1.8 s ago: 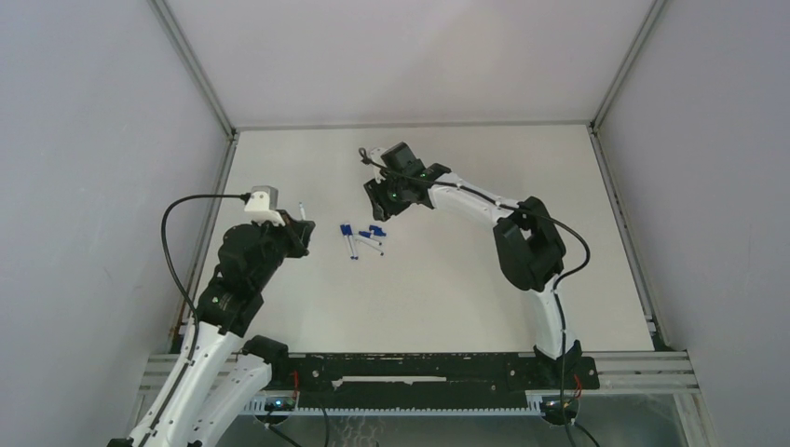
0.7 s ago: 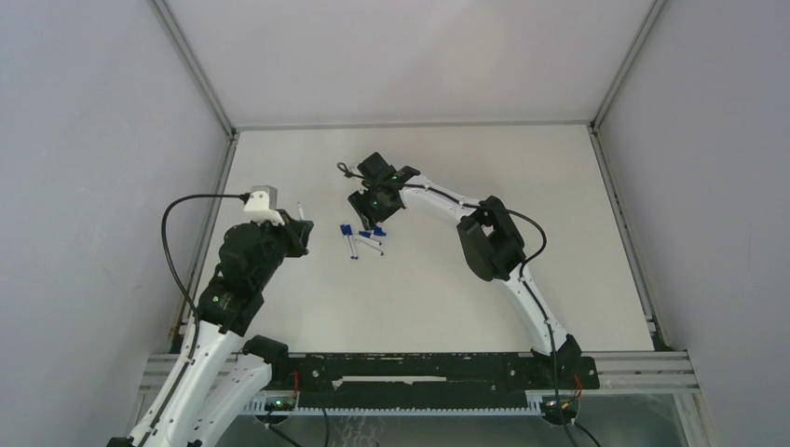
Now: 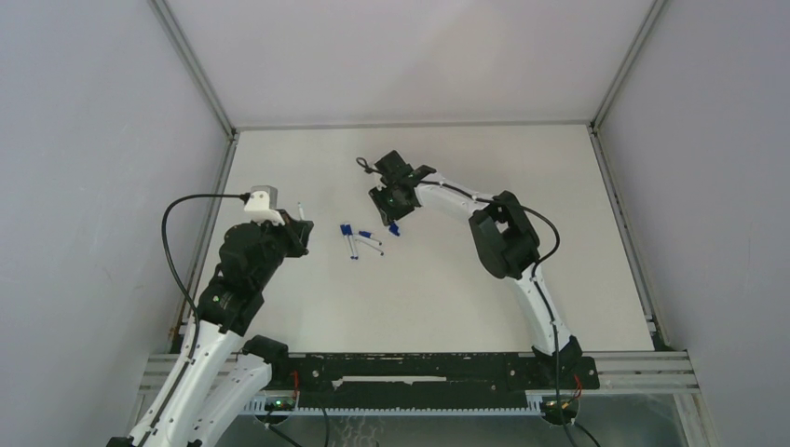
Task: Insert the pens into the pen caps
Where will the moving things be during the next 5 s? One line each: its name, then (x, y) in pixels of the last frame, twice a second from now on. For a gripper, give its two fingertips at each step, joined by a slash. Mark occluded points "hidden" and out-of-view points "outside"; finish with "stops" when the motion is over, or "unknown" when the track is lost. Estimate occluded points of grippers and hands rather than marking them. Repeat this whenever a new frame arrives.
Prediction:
robot's right gripper: (388, 222)/(397, 216) (403, 215)/(413, 211) (398, 214)/(410, 208) (387, 209)/(400, 204) (402, 218)/(414, 214) (400, 223)/(412, 219) (400, 226)/(411, 222) (396, 224)/(407, 220) (392, 226)/(407, 221) (396, 219)/(410, 215) (398, 224)/(411, 220)

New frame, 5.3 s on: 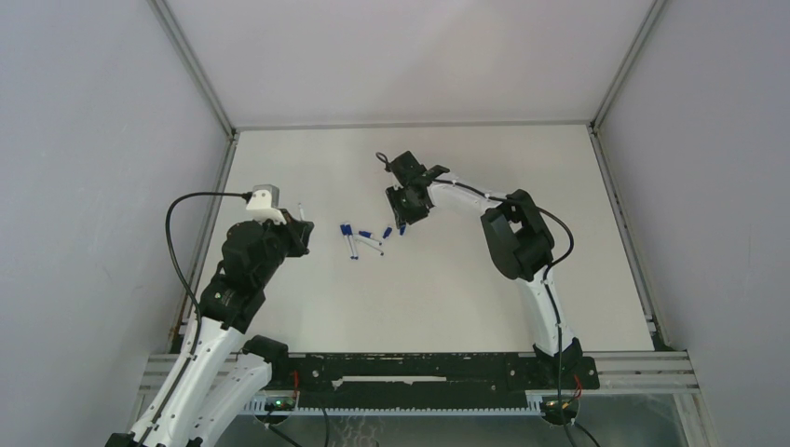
white pen: (304, 219) (303, 219) (302, 219) (302, 219) (305, 219) (327, 216) (370, 215) (410, 224) (428, 229) stops
blue pen cap: (402, 230) (406, 229) (406, 228) (406, 228) (411, 229) (432, 215) (454, 196) (460, 192) (454, 194) (444, 200) (439, 203)
robot's left gripper: (310, 223)/(310, 223) (309, 223)/(309, 223) (309, 223)/(309, 223) (309, 223)/(309, 223) (310, 223)/(310, 223) (321, 221)/(322, 221) (393, 221)/(393, 221) (424, 226)/(425, 227) (441, 244)/(441, 244) stops
robot's right gripper: (399, 226)/(408, 222) (404, 230)/(410, 228) (401, 226)/(407, 223) (401, 227)/(408, 223) (404, 226)/(406, 225) (428, 206)/(428, 206) (474, 180)/(474, 180) (479, 175)/(479, 175) (447, 188)/(447, 188) (442, 193)/(442, 193) (441, 196)/(441, 196)

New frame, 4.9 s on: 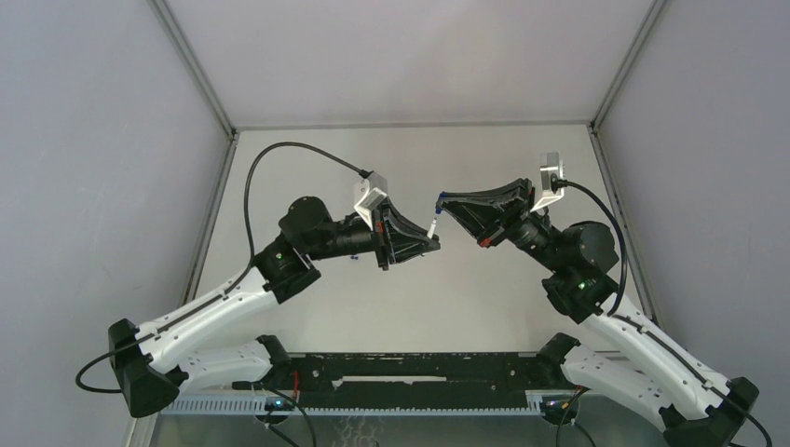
white pen: (431, 232) (431, 232) (428, 231) (427, 230) (426, 228) (423, 225) (420, 223) stops
blue pen cap: (439, 202) (439, 204) (436, 207) (433, 208) (430, 207) (428, 204) (427, 202) stops
robot's left gripper: (440, 243)/(440, 243) (440, 243)/(440, 243) (438, 241)/(438, 241) (438, 240)/(438, 241) (436, 239)/(436, 240) (433, 236)/(433, 237) (430, 229)/(431, 229) stops
robot's right gripper: (441, 196)/(441, 196) (440, 197)/(440, 197) (437, 200)/(437, 200) (435, 202)/(435, 202) (430, 204)/(430, 204) (427, 208)/(429, 204) (429, 204)/(435, 191) (421, 189)/(430, 174) (418, 191)/(421, 185) (416, 194)/(417, 192) (416, 194)/(417, 192)

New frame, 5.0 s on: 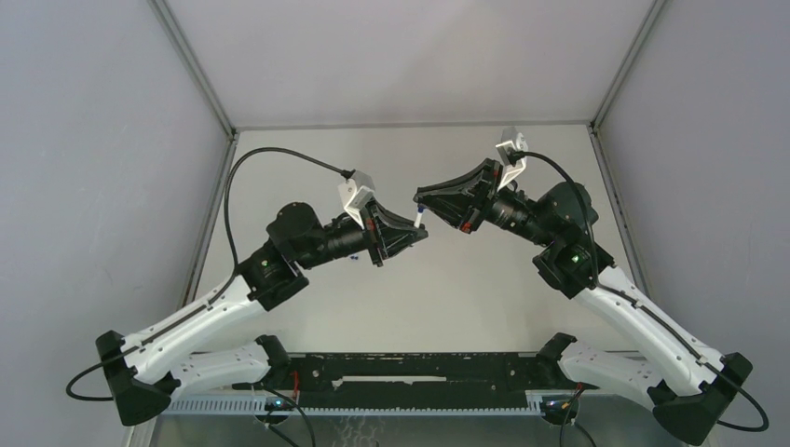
white pen: (416, 225) (410, 221) (406, 224) (403, 227) (398, 229) (393, 232) (388, 237) (390, 224) (389, 215) (389, 213) (397, 231)
blue pen cap: (422, 202) (415, 200) (411, 204) (406, 207) (402, 210) (397, 213) (392, 219) (392, 206) (390, 193) (389, 190) (396, 213)
robot's left gripper: (426, 229)/(426, 229) (420, 226)/(420, 227) (418, 229)/(418, 229) (411, 231)/(412, 232) (408, 232)/(408, 233) (402, 236)/(402, 236) (395, 241)/(395, 242) (399, 231)/(399, 232) (400, 210)/(400, 211) (401, 210)/(401, 210) (410, 240)/(410, 241)
robot's right gripper: (416, 194)/(417, 192) (410, 192)/(411, 190) (404, 198)/(406, 196) (399, 203)/(401, 201) (396, 205)/(397, 204) (391, 211)/(392, 210) (385, 221)/(387, 220) (385, 204)/(386, 203) (386, 210)/(389, 203) (402, 217)/(408, 202) (428, 223)/(429, 190)

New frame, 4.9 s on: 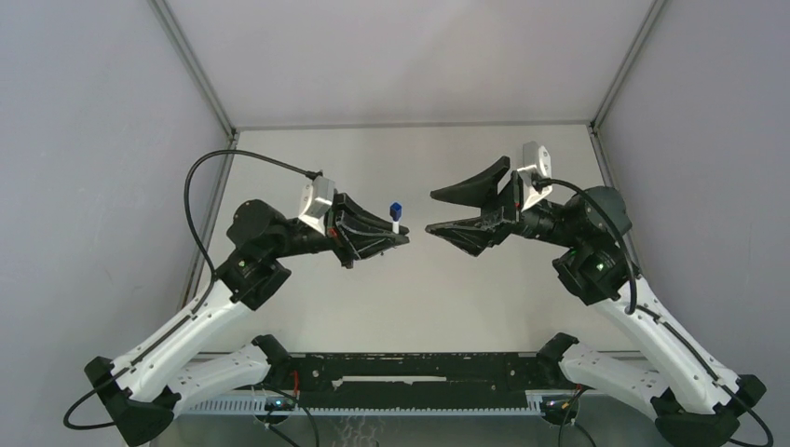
white pen: (396, 230) (399, 239) (400, 244) (400, 244) (399, 239) (394, 223) stops
blue pen cap: (395, 211) (401, 223) (403, 227) (403, 227) (403, 222) (397, 204) (394, 194) stops
robot's left gripper: (409, 235)/(409, 236) (411, 247)/(411, 248) (412, 251)/(412, 252) (412, 251)/(412, 252) (411, 245)/(411, 246) (402, 218)/(402, 219) stops
robot's right gripper: (427, 223)/(431, 192) (419, 232)/(410, 195) (402, 241)/(388, 211) (393, 235)/(389, 225) (392, 226)/(390, 221) (383, 191)/(384, 187) (387, 189)/(389, 186) (390, 191)/(392, 188) stops

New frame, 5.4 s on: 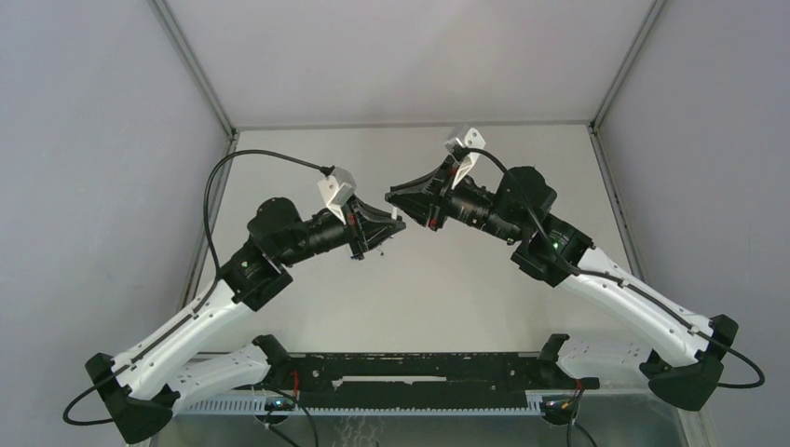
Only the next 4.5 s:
white pen: (394, 216) (388, 223) (382, 231) (381, 225) (380, 218) (382, 216) stops
blue pen cap: (395, 196) (390, 205) (385, 213) (386, 207) (386, 200) (389, 197) (393, 197) (393, 195) stops
robot's left gripper: (403, 220)/(404, 220) (396, 222)/(397, 222) (389, 231)/(389, 231) (364, 268)/(365, 269) (380, 237)/(380, 238) (393, 213)/(393, 214) (396, 218)/(397, 219) (401, 223)/(401, 224) (399, 216)/(399, 216) (396, 212)/(396, 213)
robot's right gripper: (386, 198)/(388, 195) (380, 206)/(381, 203) (375, 220)/(377, 217) (360, 256)/(362, 254) (369, 222)/(371, 220) (379, 196)/(381, 193) (382, 198)/(385, 195) (388, 203)/(390, 199) (384, 221)/(391, 207) (400, 211)/(411, 193)

